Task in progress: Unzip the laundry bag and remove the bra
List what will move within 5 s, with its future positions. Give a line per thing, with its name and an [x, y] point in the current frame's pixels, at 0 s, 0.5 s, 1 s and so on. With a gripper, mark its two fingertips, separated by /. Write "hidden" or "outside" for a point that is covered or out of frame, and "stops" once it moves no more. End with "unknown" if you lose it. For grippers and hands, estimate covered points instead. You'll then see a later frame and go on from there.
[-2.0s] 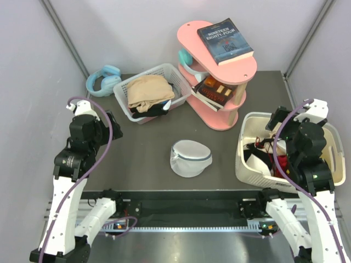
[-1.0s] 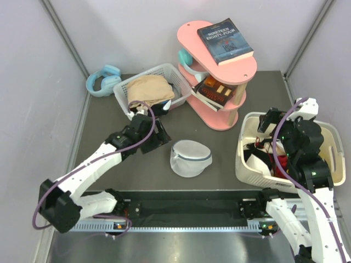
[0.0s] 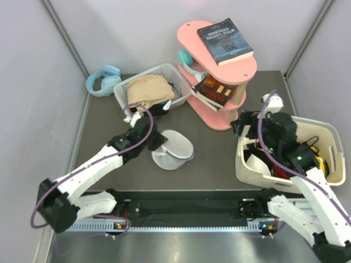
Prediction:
white mesh laundry bag: [172, 150] [167, 151] [166, 150] [165, 149] [164, 149] [167, 154] [168, 154] [169, 154] [167, 152] [167, 147] [170, 145]
robot's left gripper: [166, 139]/[166, 139] [156, 143]/[156, 143] [160, 139]/[160, 139] [158, 139]/[158, 139] [156, 140]/[156, 140] [157, 146]/[157, 146] [160, 145]/[160, 145] [160, 145]/[160, 144] [158, 143]/[159, 143] [156, 139]/[156, 139] [166, 136]/[172, 129]
robot's right gripper: [232, 122]/[251, 121] [180, 138]/[192, 134] [169, 148]/[174, 146] [164, 153]/[168, 150] [162, 155]/[167, 152] [162, 158]/[166, 155] [162, 160]/[166, 157] [163, 158]/[165, 157] [165, 156]/[165, 155] [174, 154]/[174, 154] [177, 155]/[177, 155]

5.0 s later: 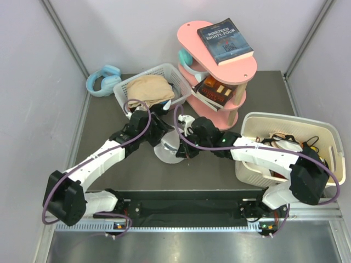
white mesh laundry bag: [170, 145] [161, 154] [165, 157] [167, 155] [168, 154] [168, 152] [167, 150] [167, 148] [169, 146] [170, 145] [170, 149]
robot's left gripper: [165, 137]/[173, 128] [154, 150]/[164, 138] [159, 151]/[169, 140] [161, 136]/[175, 126] [146, 148]/[160, 137] [157, 149]/[165, 142] [162, 145]/[162, 145] [166, 141]/[166, 140] [167, 136]/[176, 130] [150, 146]/[162, 137] [154, 154]/[160, 147]
robot's right gripper: [177, 155]/[177, 155] [168, 156]/[168, 155] [165, 160]/[165, 160] [168, 156]/[168, 156] [168, 158]/[168, 158] [167, 158]/[167, 158] [173, 159]/[173, 159] [183, 157]/[183, 157] [184, 154]/[185, 154] [173, 159]/[173, 158] [167, 162]/[167, 162]

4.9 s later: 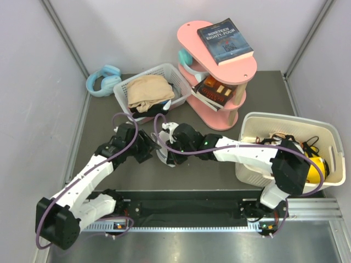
robot's left gripper: [152, 155]/[160, 147] [160, 149]/[160, 149] [158, 149]/[158, 149] [160, 144]/[160, 144] [149, 145]/[160, 135] [150, 158]/[160, 147] [160, 151]/[160, 150] [159, 150]/[159, 150] [154, 149]/[154, 149] [147, 147]/[159, 136] [144, 161]/[154, 151]
robot's right gripper: [167, 162]/[167, 162] [167, 162]/[167, 162] [176, 162]/[177, 162] [184, 156]/[184, 156] [176, 158]/[176, 158] [172, 161]/[172, 161] [168, 161]/[168, 161] [169, 162]/[169, 162] [178, 161]/[178, 161] [175, 163]/[175, 163] [163, 167]/[163, 167]

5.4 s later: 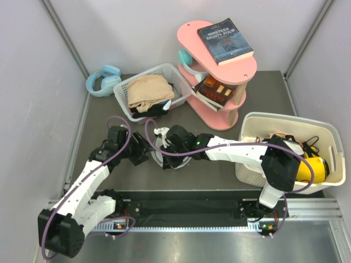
white mesh laundry bag: [171, 151] [172, 151] [168, 149] [170, 146] [171, 145] [171, 146] [171, 146] [169, 144] [170, 141] [171, 144] [171, 144]
robot's left gripper: [149, 157]/[156, 148] [157, 152]/[157, 152] [155, 152]/[155, 152] [156, 144]/[156, 144] [153, 139]/[164, 130] [151, 155]/[160, 146] [160, 148]/[160, 148] [159, 147]/[159, 147] [161, 138]/[161, 138] [151, 144]/[161, 136] [153, 152]/[160, 145]
robot's right gripper: [164, 168]/[164, 168] [165, 169]/[165, 169] [173, 166]/[173, 166] [180, 159]/[181, 159] [171, 162]/[171, 162] [165, 161]/[165, 161] [165, 161]/[165, 161] [174, 161]/[174, 161] [180, 157]/[180, 157] [167, 160]/[167, 160] [165, 161]/[165, 161]

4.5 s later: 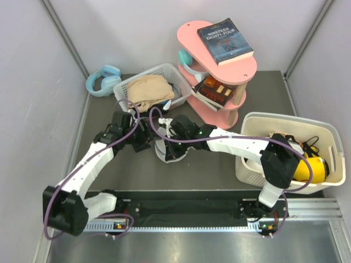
robot's left gripper: [151, 145]/[161, 138] [154, 152]/[160, 145] [159, 147]/[159, 147] [157, 147]/[157, 147] [156, 148]/[157, 147] [141, 145]/[152, 133] [129, 152]/[141, 139] [129, 156]/[141, 143] stops
robot's right gripper: [166, 160]/[166, 160] [164, 161]/[165, 161] [165, 161]/[165, 161] [178, 161]/[178, 161] [186, 150]/[186, 150] [184, 143]/[195, 138] [158, 151]/[166, 144] [158, 149]/[164, 144] [157, 153]/[162, 148] [157, 155]/[162, 150] [159, 155]/[162, 152]

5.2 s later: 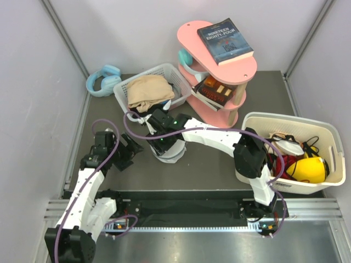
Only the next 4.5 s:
dark red bra: hidden hidden hidden hidden hidden hidden [168, 140] [168, 141] [166, 139] [154, 147]
robot's left gripper: [133, 161]/[144, 149] [129, 161]/[140, 148] [128, 162]/[139, 148] [128, 162]/[139, 148] [125, 163]/[137, 149] [124, 164]/[136, 151] [136, 150]/[145, 138] [149, 149]/[159, 139] [152, 138]/[152, 138] [145, 148]/[145, 148]
robot's right gripper: [158, 155]/[164, 149] [152, 155]/[160, 145] [154, 152]/[161, 144] [153, 151]/[159, 145] [157, 151]/[158, 150] [157, 146]/[157, 145] [166, 127]/[166, 127] [166, 131]/[166, 131] [174, 130]/[174, 130] [197, 135]/[210, 132]

